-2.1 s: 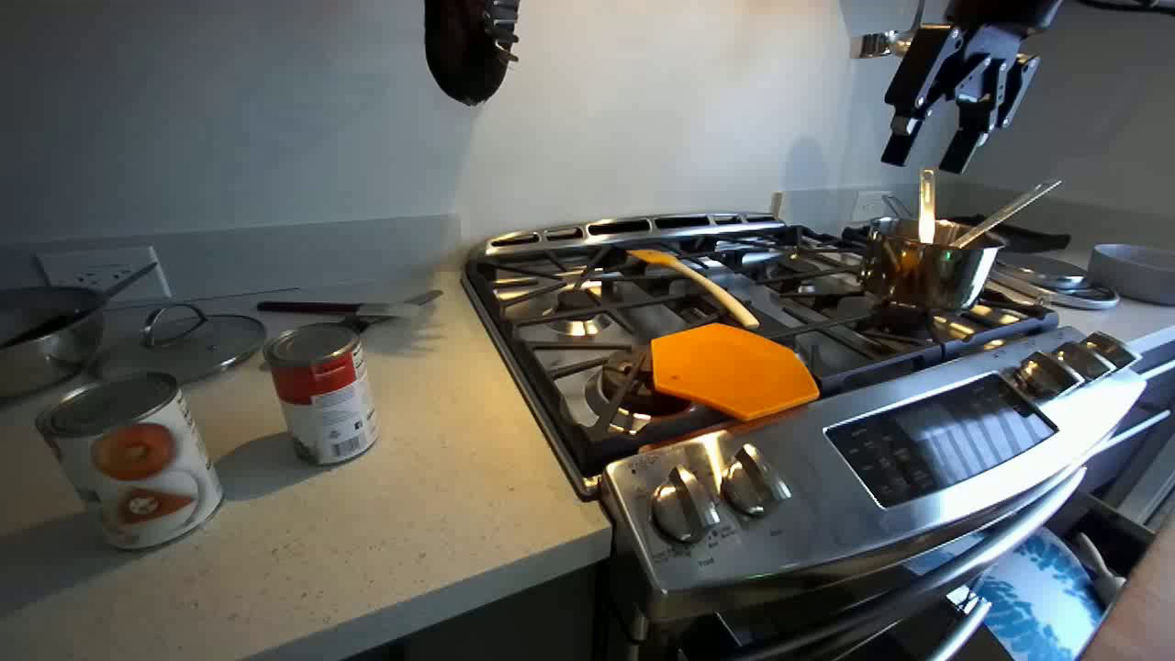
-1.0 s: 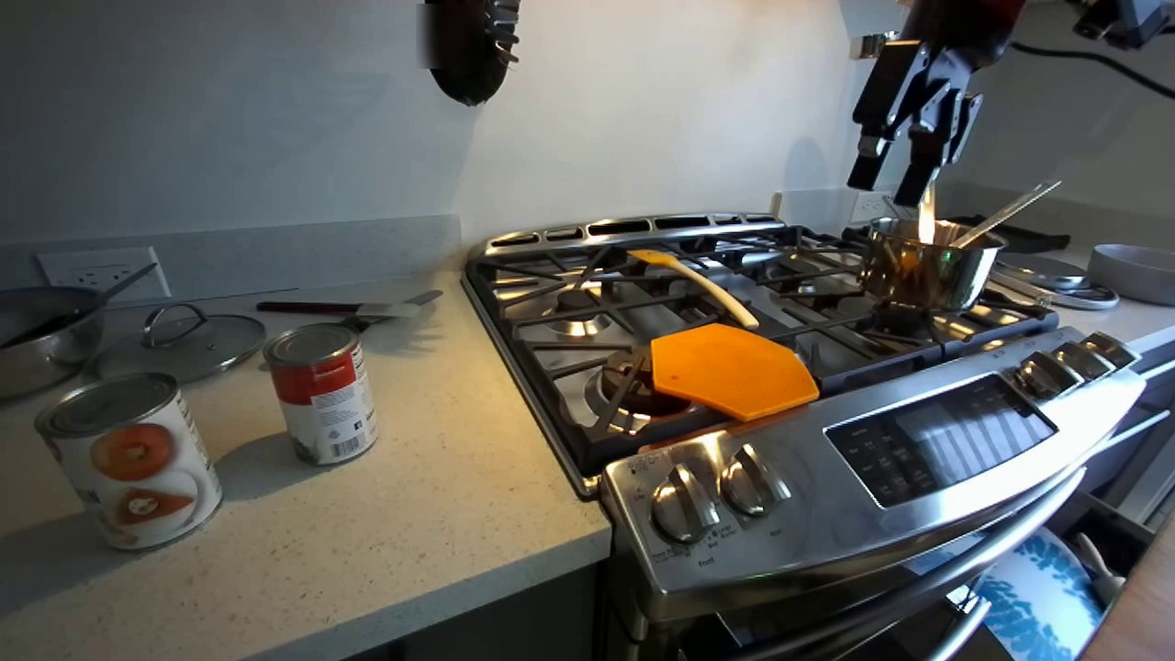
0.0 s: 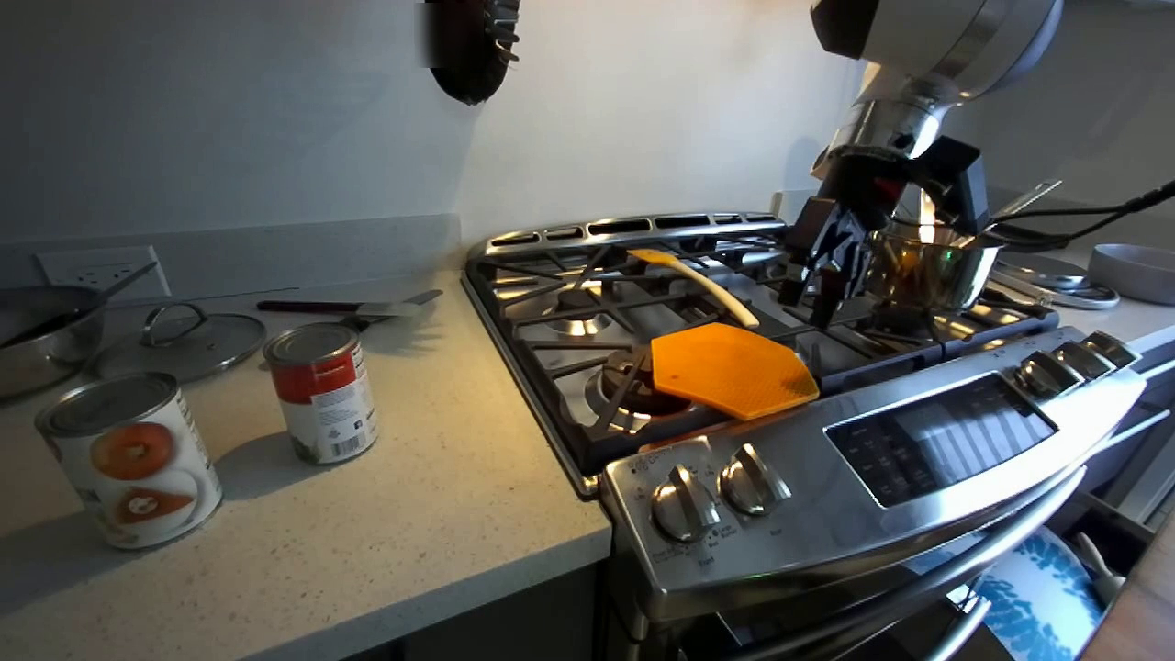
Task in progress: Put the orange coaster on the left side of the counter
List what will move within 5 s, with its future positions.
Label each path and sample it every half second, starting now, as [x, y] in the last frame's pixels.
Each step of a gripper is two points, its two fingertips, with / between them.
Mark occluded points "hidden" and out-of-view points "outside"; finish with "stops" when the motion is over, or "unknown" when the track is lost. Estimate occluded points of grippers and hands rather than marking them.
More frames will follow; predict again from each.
orange hexagonal coaster: [732, 369] [732, 369] [732, 369] [728, 371] [726, 368] [658, 338] [543, 293] [507, 338] [501, 416] [480, 455] [443, 450]
gripper: [816, 328]/[787, 306] [795, 345]/[766, 324] [782, 351]/[761, 337] [769, 359]/[757, 351] [766, 343]/[764, 341] [730, 250]/[729, 248] [587, 182]/[586, 180] [492, 292]/[490, 291] [502, 386]/[501, 387] [493, 383]/[492, 384] [425, 372]/[424, 373]

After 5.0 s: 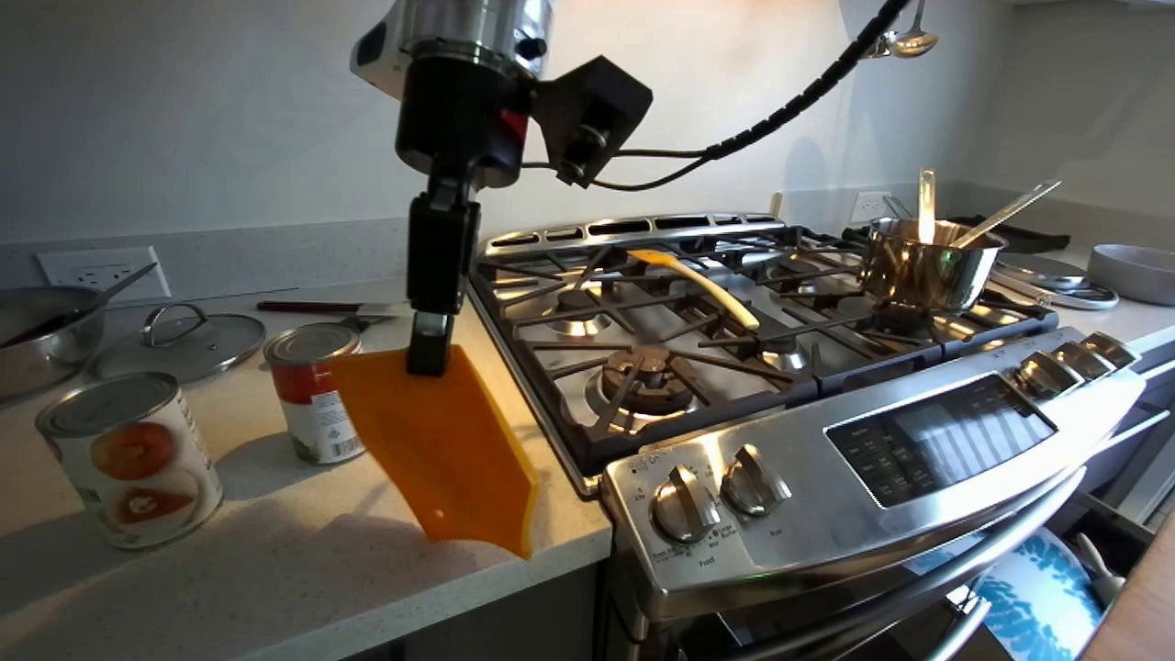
orange hexagonal coaster: [443, 450] [269, 468] [264, 494] [289, 496] [369, 469] [404, 483] [409, 489] stops
gripper: [425, 372]/[424, 373] [310, 369]/[309, 371] [300, 405]/[300, 407] [345, 396]/[344, 398] [416, 385]/[415, 388] [469, 439]/[467, 441] [475, 419]/[457, 437] [392, 322]/[363, 359] [356, 282]/[330, 331] [353, 279]/[328, 330] [344, 309]/[319, 362]

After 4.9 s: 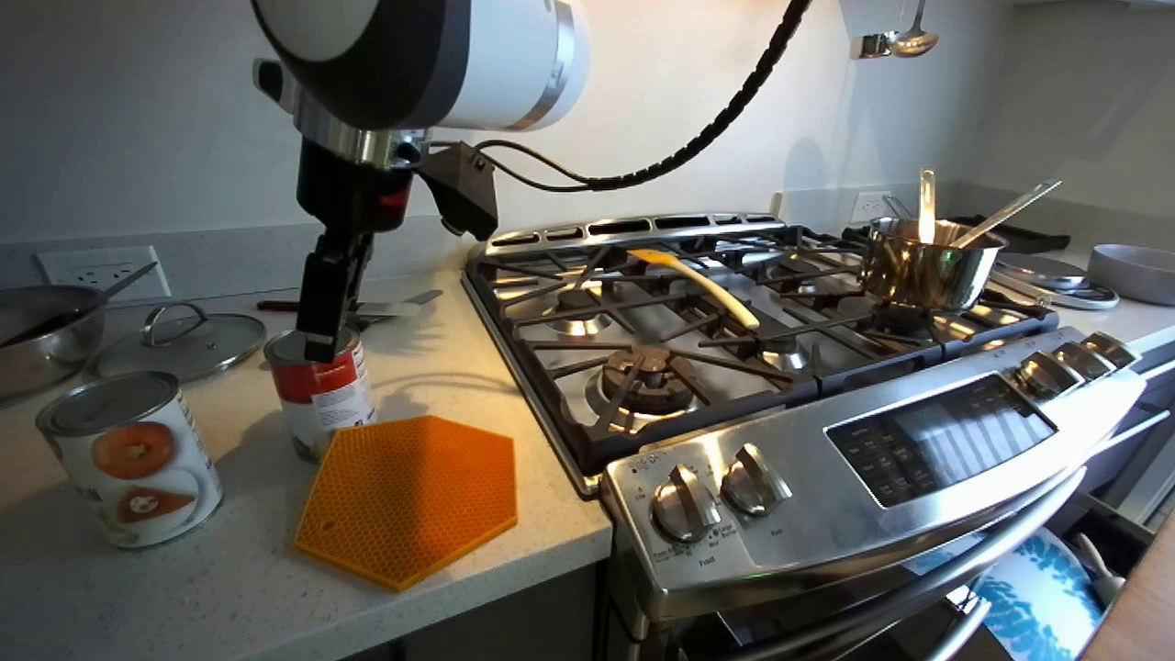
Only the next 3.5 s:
red and white can: [323, 393] [323, 393] [329, 374] [334, 354] [337, 350] stops
gripper: [345, 300]/[321, 354] [338, 328]/[314, 381] [327, 325]/[304, 372] [347, 300]/[321, 348] [359, 288]/[324, 335] [483, 257]/[450, 296] [610, 247]/[577, 281] [739, 215]/[696, 235]

